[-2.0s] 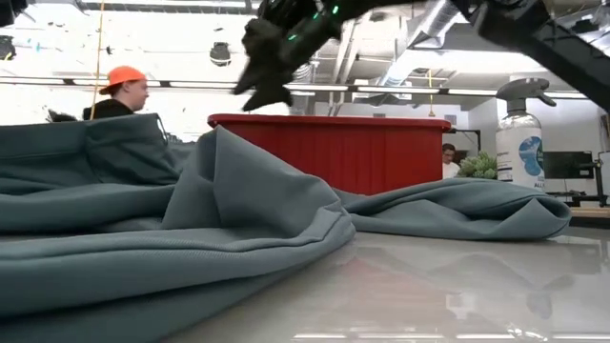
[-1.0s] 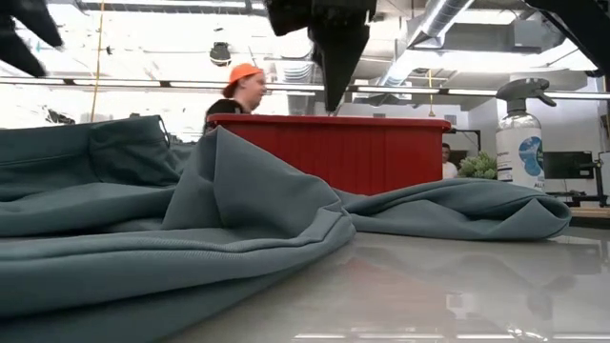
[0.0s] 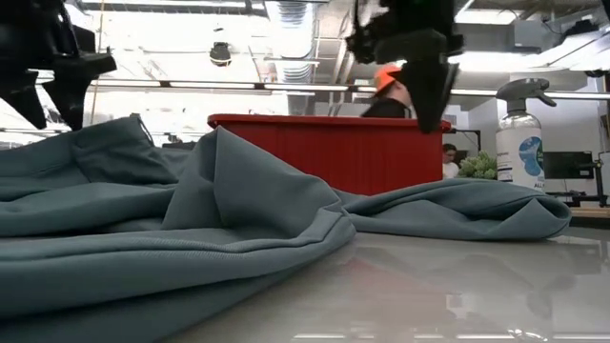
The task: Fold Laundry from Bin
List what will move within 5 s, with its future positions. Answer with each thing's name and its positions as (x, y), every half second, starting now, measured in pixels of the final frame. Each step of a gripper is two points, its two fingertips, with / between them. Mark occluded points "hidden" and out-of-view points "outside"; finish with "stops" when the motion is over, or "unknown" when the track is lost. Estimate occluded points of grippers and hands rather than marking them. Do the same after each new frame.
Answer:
robot's left gripper: (42, 125)/(76, 129) (113, 127)/(146, 113) (98, 117)/(123, 117) (182, 46)/(183, 45) (114, 130)/(114, 130) (110, 127)/(110, 127) (158, 107)/(158, 107) (129, 181)/(129, 181) (128, 189)/(128, 189) (136, 192)/(136, 192) (137, 191)/(137, 191)
robot's right gripper: (434, 134)/(441, 126) (503, 139)/(507, 134) (550, 159)/(547, 153) (556, 159)/(549, 152) (550, 159)/(544, 152) (539, 158)/(537, 153) (570, 203)/(572, 193) (583, 143)/(583, 143) (525, 86)/(526, 88) (564, 174)/(567, 169) (570, 189)/(571, 189)

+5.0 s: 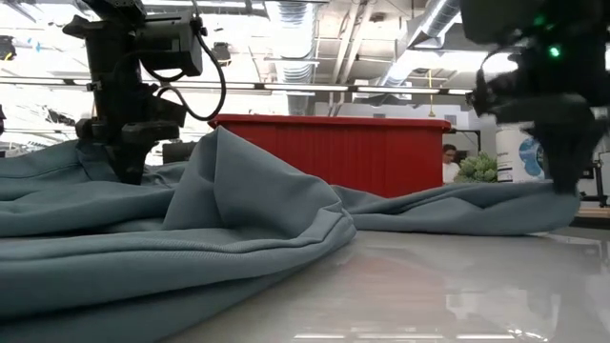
gray-blue pants: (208, 219) (209, 209) (202, 209) (222, 219) (227, 221) (227, 221) (227, 221) (227, 222) (225, 212) (225, 209) (233, 220)
robot's left gripper: (137, 191)/(137, 191) (138, 192)/(138, 192) (136, 193)/(136, 193) (134, 194)/(134, 194) (133, 194)/(133, 194) (131, 195)/(131, 195) (130, 196)/(130, 196) (130, 196)/(130, 196) (131, 196)/(131, 196) (126, 196)/(126, 196) (115, 197)/(115, 197)
robot's right gripper: (570, 189)/(571, 189) (445, 68)/(445, 68) (406, 42)/(406, 42) outside (575, 91)/(569, 88) (514, 139)/(501, 138) (532, 171)/(514, 172) (541, 200)/(532, 201) (493, 123)/(492, 123) (511, 59)/(510, 60) outside

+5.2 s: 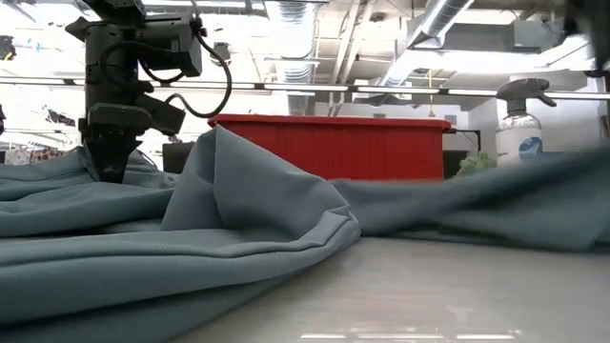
robot's left gripper: (115, 197)/(115, 197) (125, 196)/(125, 196) (131, 196)/(131, 196) (131, 196)/(131, 196) (137, 195)/(137, 195) (135, 196)/(135, 196) (139, 195)/(139, 195) (138, 195)/(138, 195) (141, 195)/(141, 195) (150, 193)/(150, 193) (149, 194)/(149, 194)
robot's right gripper: (608, 60)/(600, 77) (457, 134)/(473, 135) (442, 196)/(458, 198) (455, 230)/(457, 229) (502, 120)/(503, 120) outside outside outside outside outside outside

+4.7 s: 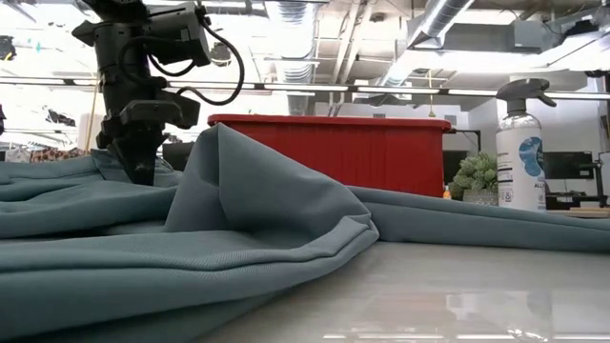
gray-blue pants: (243, 226) (243, 226) (243, 226) (243, 226) (243, 226) (243, 226) (243, 227) (243, 227) (243, 227) (261, 212) (258, 213)
robot's left gripper: (149, 194)/(149, 194) (150, 193)/(150, 193) (152, 193)/(152, 193) (153, 193)/(153, 193) (155, 192)/(155, 192) (163, 191)/(163, 191) stops
robot's right gripper: outside outside outside outside outside outside outside outside outside (478, 58)/(479, 59) outside

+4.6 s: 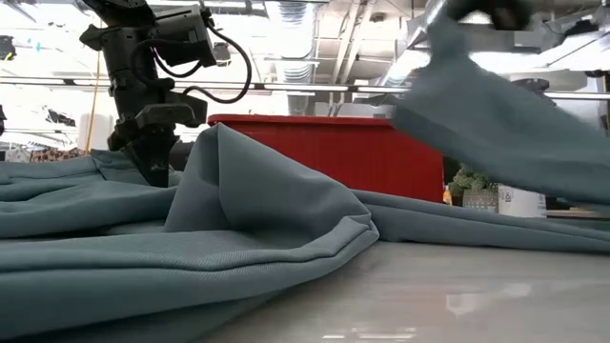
gray-blue pants: (265, 209) (257, 214) (248, 219) (240, 225) (243, 217) (241, 218) (233, 225) (228, 227) stops
robot's left gripper: (165, 192)/(165, 192) (165, 192)/(165, 192) (139, 197)/(139, 197) (53, 201)/(53, 201) outside outside outside outside (109, 98)/(109, 98) outside outside
robot's right gripper: (435, 30)/(435, 31) outside outside outside outside (530, 74)/(530, 74) outside outside outside outside outside/(215, 34)

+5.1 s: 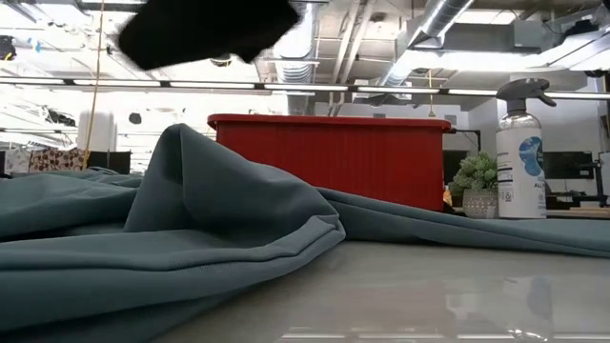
gray-blue pants: (224, 230) (261, 194) (299, 159) (332, 132) (348, 142) (344, 184) (318, 240) (310, 243) (310, 244) (309, 251) (307, 261)
robot's right gripper: outside/(159, 41) (107, 257)/(101, 226) outside outside outside outside outside outside stops

